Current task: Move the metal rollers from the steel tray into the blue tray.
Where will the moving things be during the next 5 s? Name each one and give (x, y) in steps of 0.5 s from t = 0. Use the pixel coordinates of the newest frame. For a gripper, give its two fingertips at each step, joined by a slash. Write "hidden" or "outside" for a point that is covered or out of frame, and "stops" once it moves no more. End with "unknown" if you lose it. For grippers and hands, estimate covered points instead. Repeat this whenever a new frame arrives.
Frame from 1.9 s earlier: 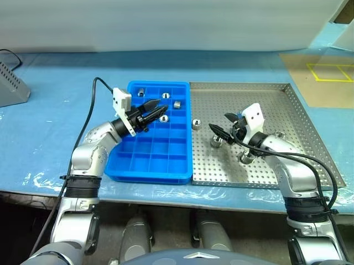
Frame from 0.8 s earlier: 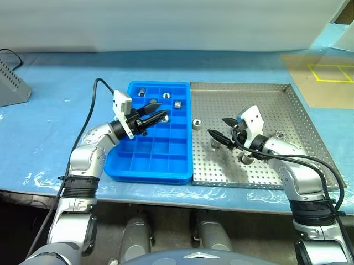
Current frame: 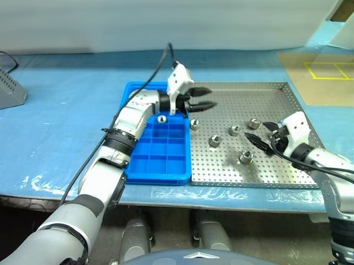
metal roller: (215, 141) (201, 138) (196, 137) (194, 136) (193, 136) (192, 136) (191, 135) (194, 115) (176, 104) (145, 118) (138, 134)
metal roller: (246, 157) (232, 150) (226, 148) (225, 147) (224, 145) (224, 144) (222, 143) (221, 143) (229, 147) (253, 159) hidden
metal roller: (235, 130) (218, 126) (212, 124) (211, 124) (210, 123) (209, 122) (208, 121) (207, 121) (209, 121) hidden hidden
metal roller: (195, 124) (179, 125) (174, 125) hidden hidden hidden hidden (168, 123) (177, 123) (201, 123) hidden
metal roller: (254, 124) (236, 117) (229, 115) (227, 114) (226, 114) (225, 113) (223, 112) (222, 112) (225, 112) hidden (274, 131)
metal roller: hidden (254, 124) (251, 123) (248, 122) (247, 121) (246, 121) (243, 119) (242, 118) (246, 119) hidden (294, 145)
left gripper: (212, 91)/(217, 103) (216, 125)/(215, 138) (209, 131)/(209, 145) (200, 134)/(196, 150) (198, 134)/(194, 149) (198, 134)/(194, 147) (196, 132)/(194, 145) (200, 112)/(200, 124) (183, 99)/(185, 110) (150, 113)/(155, 122) (143, 128)/(149, 137)
right gripper: (262, 123)/(244, 132) (265, 138)/(245, 146) (263, 143)/(243, 150) (260, 144)/(240, 151) (260, 144)/(240, 152) (260, 144)/(240, 152) (259, 143)/(239, 151) (252, 121)/(232, 131) (224, 102)/(209, 117) (178, 107)/(171, 127) (172, 110)/(165, 130)

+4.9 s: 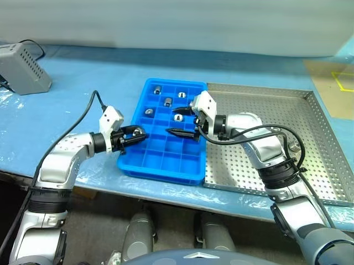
metal roller: (138, 132) (137, 140) (138, 142) hidden hidden (96, 166) (97, 166) (100, 166) (98, 167) hidden (112, 156)
metal roller: hidden (256, 162) (256, 162) (252, 160) (238, 153) (219, 143) (215, 141) (216, 141) (213, 139) (197, 129) (156, 118)
metal roller: hidden hidden hidden (238, 131) hidden hidden hidden (201, 119) hidden (198, 120) hidden
metal roller: hidden hidden (206, 124) (201, 125) hidden hidden hidden (163, 124) (160, 124) hidden (178, 123)
metal roller: (275, 131) (270, 130) hidden (259, 125) hidden hidden hidden (216, 110) (214, 110) (212, 110) hidden
metal roller: (295, 146) (292, 144) hidden hidden hidden (234, 116) (234, 116) (236, 116) (233, 115) (232, 115) hidden
left gripper: (143, 128)/(149, 135) (140, 130)/(149, 142) (152, 113)/(161, 128) (196, 113)/(201, 130) (223, 125)/(225, 143) (227, 130)/(230, 148) (223, 134)/(226, 151) (219, 136)/(222, 151) (216, 135)/(219, 147) (200, 123)/(203, 136) (159, 112)/(162, 125)
right gripper: (172, 110)/(165, 130) (174, 112)/(167, 131) (184, 111)/(177, 129) (228, 111)/(215, 127) (263, 121)/(244, 134) (278, 134)/(255, 144) (278, 136)/(256, 146) (275, 135)/(253, 146) (274, 134)/(252, 145) (245, 122)/(228, 136) (195, 109)/(185, 128)

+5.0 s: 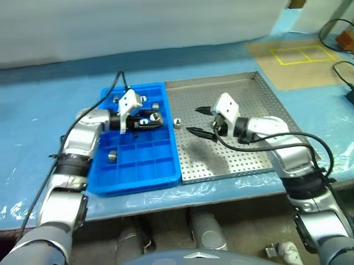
metal roller: (112, 156) (149, 140) (145, 140) (141, 141) (142, 142) hidden (111, 155) (98, 166) (96, 167) (95, 169) (93, 170)
metal roller: (156, 118) (141, 124) (155, 117) (159, 129) (158, 127) hidden (125, 135) (111, 144) (109, 145) (107, 145) (105, 146)
metal roller: hidden hidden hidden hidden hidden (243, 132) (215, 124) (203, 121) (200, 121) (198, 116) (196, 106)
metal roller: (178, 123) hidden hidden hidden (211, 125) (201, 125) hidden hidden hidden hidden (158, 126)
metal roller: hidden (280, 134) (276, 132) (272, 130) hidden (263, 126) (232, 114) (216, 110) (212, 109) (211, 108) (209, 108)
metal roller: hidden (304, 149) (299, 147) (294, 145) hidden hidden (254, 123) (236, 115) (233, 114) (231, 113) (230, 113)
left gripper: (159, 112)/(162, 125) (142, 119)/(150, 129) (157, 112)/(163, 122) (161, 120)/(168, 131) (174, 91)/(182, 105) (222, 91)/(231, 108) (226, 112)/(231, 123) (210, 112)/(215, 121) (205, 114)/(209, 124) (203, 111)/(208, 119) (201, 100)/(210, 110)
right gripper: (195, 109)/(185, 128) (170, 115)/(166, 136) (176, 118)/(171, 138) (182, 119)/(177, 138) (210, 105)/(199, 123) (260, 106)/(242, 119) (288, 127)/(264, 137) (289, 133)/(264, 142) (285, 134)/(262, 143) (281, 126)/(258, 136) (270, 111)/(249, 125)

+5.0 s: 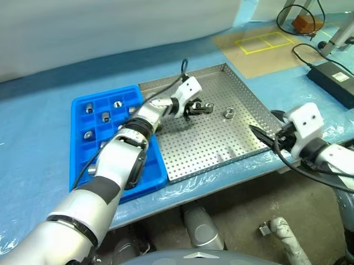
metal roller: (93, 170) (118, 154) (146, 140) (148, 139) hidden hidden (134, 141) stops
metal roller: (105, 146) (132, 135) (161, 126) (164, 125) (160, 126) (156, 126) (152, 127) stops
metal roller: (196, 106) (165, 113) (139, 124) (150, 152) (152, 157) (148, 158) (145, 158) stops
metal roller: (158, 126) (185, 125) hidden hidden hidden hidden (201, 123) (204, 124) (203, 124) (202, 124) (205, 123)
metal roller: (209, 108) hidden hidden hidden hidden hidden hidden hidden hidden (264, 126) hidden
metal roller: (230, 113) hidden hidden (302, 149) (299, 147) (294, 144) (289, 141) (289, 141) (288, 140) (287, 139) hidden
left gripper: (201, 100)/(210, 110) (172, 106)/(179, 117) (149, 114)/(153, 128) (159, 146)/(163, 158) (161, 142)/(168, 161) (167, 132)/(172, 150) (172, 122)/(177, 140) (173, 117)/(176, 136) (174, 117)/(177, 135) stops
right gripper: (270, 111)/(249, 125) (222, 105)/(210, 123) (177, 108)/(174, 130) (173, 124)/(173, 146) (180, 121)/(179, 142) (189, 114)/(184, 133) (197, 108)/(189, 124) (206, 107)/(195, 121) (205, 113)/(196, 127) (205, 119)/(196, 133) (207, 118)/(199, 132)

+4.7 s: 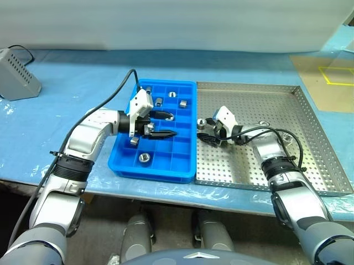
metal roller: (201, 124) (207, 122) (212, 120) (209, 114) (174, 131) (171, 140) (169, 146) (164, 146) (159, 146) stops
metal roller: (264, 126) hidden hidden hidden (268, 129) (272, 131) (272, 130) (264, 128) (259, 125) stops
metal roller: (287, 139) hidden hidden hidden (291, 143) (295, 145) (295, 145) (289, 142) hidden hidden hidden
left gripper: (174, 116)/(178, 133) (171, 115)/(175, 132) (168, 114)/(172, 131) (164, 113)/(167, 131) (148, 125)/(151, 145) (147, 126)/(152, 147) (158, 122)/(163, 142) (178, 120)/(180, 139) (180, 121)/(184, 140) (178, 120)/(181, 139) (178, 119)/(181, 138)
right gripper: (205, 119)/(196, 134) (209, 117)/(201, 130) (213, 115)/(206, 127) (209, 108)/(202, 120) (175, 123)/(171, 139) (171, 130)/(169, 145) (194, 115)/(191, 134) (247, 104)/(236, 118) (256, 119)/(244, 128) (257, 115)/(243, 126) (255, 119)/(248, 128)

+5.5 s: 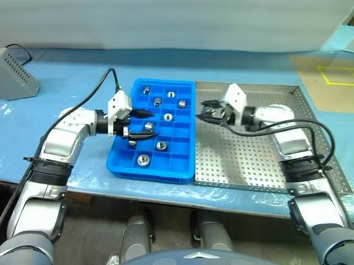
metal roller: (133, 142) (138, 140) (139, 140) (132, 143) (129, 144) (129, 144) (131, 143) (131, 143) (133, 143) (143, 139) (144, 139)
metal roller: (149, 126) (154, 126) (155, 126) hidden hidden hidden hidden hidden (150, 126) (159, 126) (161, 125)
metal roller: (143, 160) (148, 158) (149, 158) (143, 161) (141, 161) (141, 161) (142, 161) (142, 161) (144, 160) (151, 158) (153, 158)
metal roller: (161, 146) (166, 145) (167, 145) (160, 146) (158, 146) (158, 146) (160, 146) (159, 146) (162, 146) (170, 145) (171, 145)
metal roller: (209, 112) (186, 125) (186, 132) (182, 133) (179, 133) (180, 132) (181, 132) (181, 132) (184, 133) (192, 133) (194, 134)
metal roller: hidden (291, 144) (294, 144) (283, 139) (279, 137) (279, 136) (283, 137) (280, 138) (227, 122) (194, 144) (192, 162)
left gripper: (155, 115)/(158, 134) (153, 123)/(158, 144) (159, 121)/(161, 141) (179, 118)/(183, 137) (178, 119)/(182, 139) (175, 121)/(179, 141) (174, 121)/(178, 140) (176, 121)/(180, 141) (166, 115)/(171, 135) (151, 121)/(156, 140) (149, 125)/(156, 144)
right gripper: (200, 103)/(196, 115) (178, 118)/(175, 130) (185, 110)/(181, 127) (275, 113)/(263, 124) (280, 119)/(267, 129) (279, 124)/(266, 132) (280, 130)/(266, 139) (274, 131)/(265, 138) (218, 114)/(213, 125) (183, 139)/(183, 152) (180, 159)/(181, 171)

